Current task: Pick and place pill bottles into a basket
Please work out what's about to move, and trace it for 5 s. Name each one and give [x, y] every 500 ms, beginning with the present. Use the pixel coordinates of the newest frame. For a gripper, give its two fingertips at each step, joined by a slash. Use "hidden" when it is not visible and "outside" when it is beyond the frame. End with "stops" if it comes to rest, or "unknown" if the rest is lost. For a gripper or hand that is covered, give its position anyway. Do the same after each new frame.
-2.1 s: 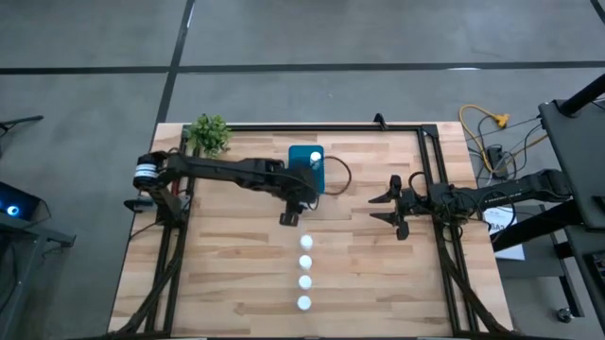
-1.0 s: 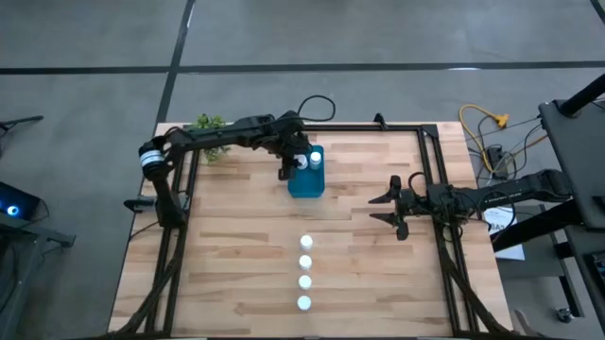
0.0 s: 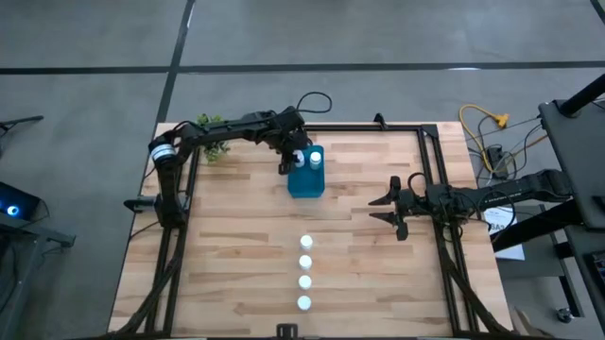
robot's left gripper: [299, 150]/[299, 158] [300, 152]/[300, 159] [300, 151]/[299, 159] [299, 152]/[298, 160] [301, 149]/[300, 160] [301, 145]/[301, 156] [300, 144]/[298, 157] [297, 178]/[291, 191] [276, 179]/[273, 194] [258, 194]/[257, 203] [253, 206]/[253, 207]
robot's right gripper: [369, 214]/[368, 205] [369, 213]/[368, 206] [369, 213]/[368, 206] [369, 213]/[368, 206] [369, 213]/[368, 206] [369, 213]/[368, 206] [369, 213]/[368, 206] [369, 213]/[368, 206] [369, 212]/[368, 205] [367, 206]/[367, 199] [351, 206]/[351, 200]

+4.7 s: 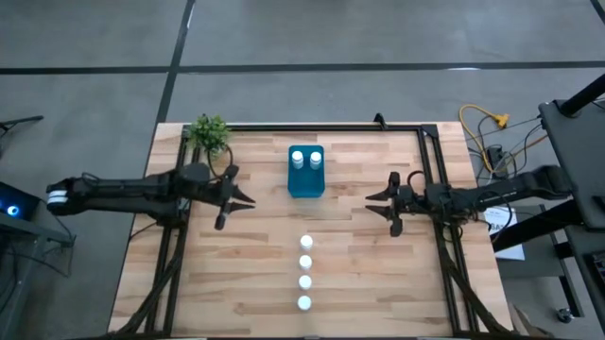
robot's left gripper: [254, 202]/[254, 204] [252, 207]/[251, 207] [249, 209]/[249, 209] [248, 210]/[247, 210] [247, 210]/[247, 211] [247, 209]/[247, 210] [243, 207]/[243, 207] stops
robot's right gripper: [365, 205]/[365, 199] [340, 212]/[339, 206] [322, 217]/[322, 204] [311, 218]/[311, 204] [302, 222]/[302, 208] [308, 236]/[306, 222] [309, 237]/[306, 223] [309, 239]/[307, 226] [309, 239]/[307, 226] [309, 241]/[307, 222] [311, 248]/[307, 228]

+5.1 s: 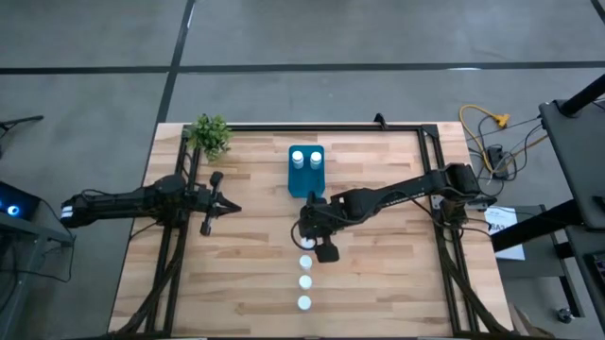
robot's right gripper: [311, 248]/[307, 228] [309, 246]/[307, 226] [309, 248]/[306, 228] [307, 251]/[303, 231] [307, 251]/[303, 231] [307, 252]/[304, 233] [306, 252]/[303, 234] [305, 249]/[304, 240] [304, 247]/[302, 239] [302, 228]/[300, 219] [302, 185]/[302, 176]

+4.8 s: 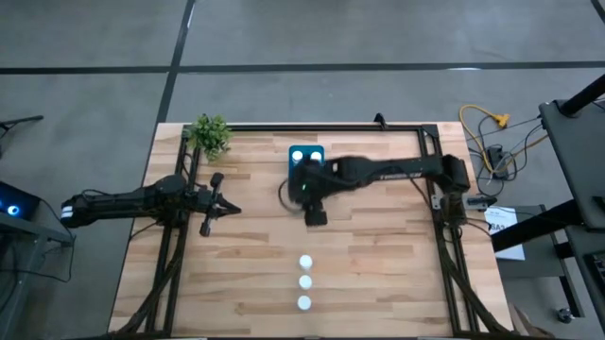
white pill bottle: hidden [307, 169] [311, 166] [314, 168] [317, 172] [316, 171] [318, 172] [317, 172] [317, 174] [322, 174] [322, 174]
robot's right gripper: [300, 202]/[299, 193] [306, 175]/[306, 166] [310, 168]/[310, 160] [312, 172]/[313, 165] [315, 174]/[316, 167] [315, 171]/[315, 165] [317, 172]/[318, 165] [317, 174]/[318, 167] stops

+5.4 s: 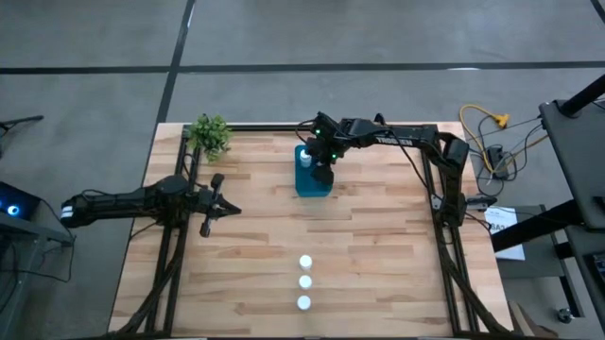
robot's left gripper: [241, 212]/[241, 212] [241, 212]/[241, 212] [241, 212]/[241, 212] [241, 212]/[241, 212] [241, 211]/[241, 211] [241, 211]/[241, 211] [239, 215]/[239, 215] [241, 215]/[241, 215] [244, 216]/[244, 216] [249, 218]/[249, 218] [263, 220]/[260, 225]
robot's right gripper: [310, 176]/[311, 165] [313, 183]/[311, 175] [319, 209]/[317, 203] [318, 223]/[316, 213] [316, 233]/[313, 221] [316, 219]/[316, 218] [343, 203]/[343, 203] [358, 199]/[358, 199] [365, 202]/[365, 202] stops

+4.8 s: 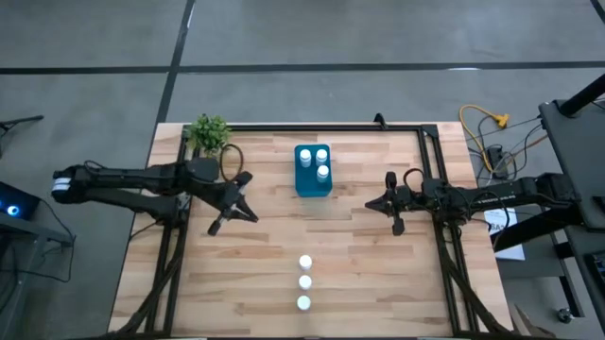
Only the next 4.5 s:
robot's left gripper: [257, 219]/[257, 219] [278, 220]/[269, 233] [293, 225]/[284, 241] [304, 236]/[295, 252] [308, 252]/[299, 268] [312, 252]/[303, 268] stops

